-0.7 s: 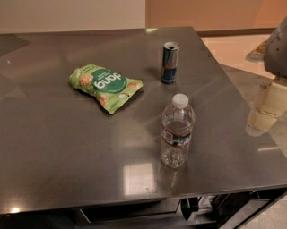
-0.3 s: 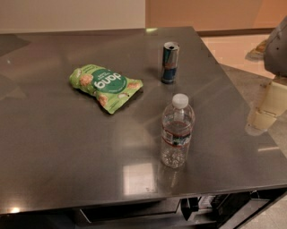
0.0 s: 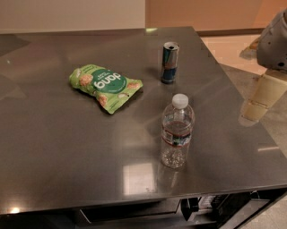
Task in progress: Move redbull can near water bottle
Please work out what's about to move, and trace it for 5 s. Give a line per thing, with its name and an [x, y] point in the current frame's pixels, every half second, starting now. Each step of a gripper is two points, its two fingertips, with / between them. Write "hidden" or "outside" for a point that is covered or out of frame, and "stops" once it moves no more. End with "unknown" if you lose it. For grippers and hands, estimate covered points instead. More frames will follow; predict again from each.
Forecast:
red bull can: [170, 63] [170, 63] [170, 63] [170, 63] [170, 63] [170, 63] [170, 63] [170, 62] [169, 64] [168, 68] [168, 77]
robot gripper: [246, 122]/[242, 55] [228, 104]/[230, 50] [208, 91]/[216, 45] [189, 82]/[201, 42] [173, 75]/[188, 41] [167, 70]/[183, 41] [166, 65]/[178, 44] [167, 60]/[174, 46] [167, 59]/[171, 47] [168, 64]/[168, 48] [172, 73]/[168, 56]

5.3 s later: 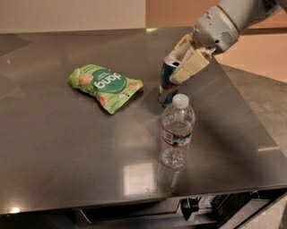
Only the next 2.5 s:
red bull can: [169, 82] [173, 91] [176, 97] [178, 104] [180, 108] [180, 110]
robot gripper: [174, 79]/[168, 60] [181, 88]/[170, 69] [187, 94]/[173, 74] [190, 100]/[175, 80] [191, 104]/[175, 84] [192, 106]/[175, 86]

